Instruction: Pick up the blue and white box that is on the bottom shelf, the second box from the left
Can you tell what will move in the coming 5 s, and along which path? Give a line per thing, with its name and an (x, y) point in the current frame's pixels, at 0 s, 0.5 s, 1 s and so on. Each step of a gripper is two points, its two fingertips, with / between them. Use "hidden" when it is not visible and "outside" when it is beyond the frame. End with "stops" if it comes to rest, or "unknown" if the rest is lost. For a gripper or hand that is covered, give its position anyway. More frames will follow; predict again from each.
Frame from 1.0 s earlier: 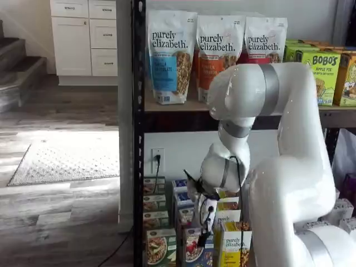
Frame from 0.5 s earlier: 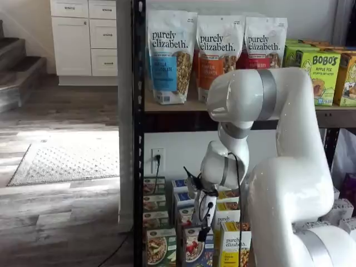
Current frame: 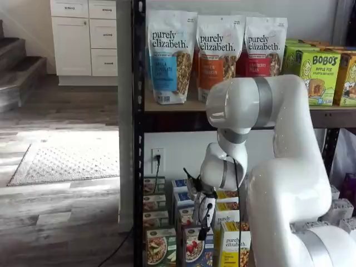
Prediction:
blue and white cereal box: (198, 256) (198, 256) (198, 256) (198, 256) (198, 256) (199, 257) (199, 257) (200, 258) (200, 260) (201, 263) (203, 266)
robot gripper: (201, 240)/(199, 231) (201, 243)/(199, 234) (203, 246)/(201, 237) (204, 248)/(201, 239) (204, 249)/(202, 241) (204, 249)/(202, 245) (204, 249)/(202, 245) (204, 250)/(203, 246) (204, 251)/(203, 247) (205, 253)/(204, 249) (206, 259)/(205, 255)

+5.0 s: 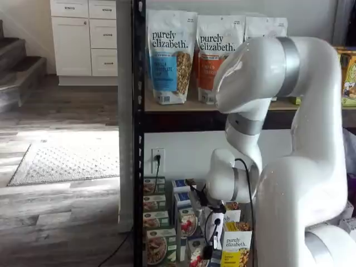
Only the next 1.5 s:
blue and white cereal box: (203, 266) (205, 259) (207, 230) (210, 207)
robot gripper: (206, 259)/(205, 255) (209, 246)/(207, 242) (212, 214)/(210, 210) (214, 188)/(212, 184)

